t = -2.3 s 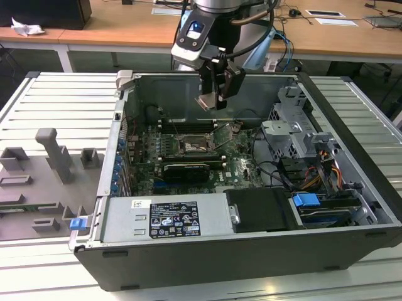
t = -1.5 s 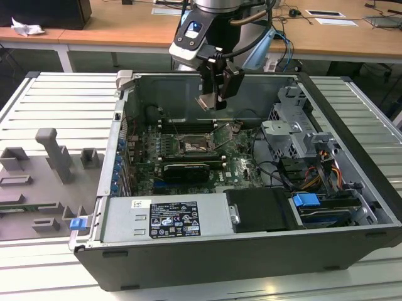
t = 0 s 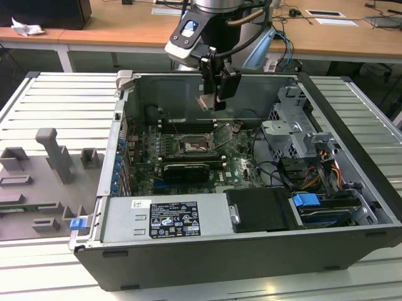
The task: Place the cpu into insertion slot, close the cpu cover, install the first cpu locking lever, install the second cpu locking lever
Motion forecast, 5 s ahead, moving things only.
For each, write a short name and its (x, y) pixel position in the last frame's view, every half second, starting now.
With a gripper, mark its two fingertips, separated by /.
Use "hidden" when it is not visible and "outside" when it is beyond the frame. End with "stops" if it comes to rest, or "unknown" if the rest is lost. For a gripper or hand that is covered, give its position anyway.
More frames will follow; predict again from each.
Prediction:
silver square CPU chip: (209, 102) (208, 102) (207, 102) (207, 103) (207, 104) (207, 105) (207, 105) (207, 106) (207, 108) (206, 109) (205, 111)
gripper: (218, 113)/(209, 99) (216, 113)/(209, 100) (216, 114)/(209, 100) (216, 114)/(209, 101) (215, 115)/(208, 101) (215, 116)/(209, 102) (215, 116)/(210, 102) (215, 117)/(210, 103) (214, 118)/(209, 104) (212, 121)/(207, 107) (211, 122)/(207, 108)

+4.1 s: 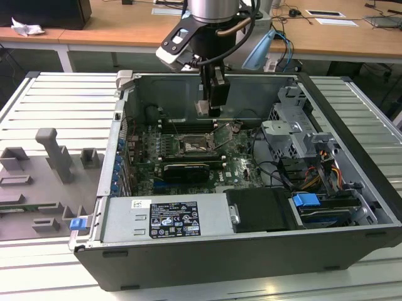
silver square CPU chip: (207, 108) (205, 110) (205, 111) (205, 113) (204, 114) (204, 115) (204, 116) (203, 117) (203, 119) stops
gripper: (213, 119)/(209, 105) (211, 121)/(207, 107) (211, 122)/(207, 108) (211, 124)/(206, 110) (210, 124)/(206, 110) (210, 126)/(206, 112) (210, 127)/(206, 113) (210, 128)/(206, 114) (210, 129)/(206, 115) stops

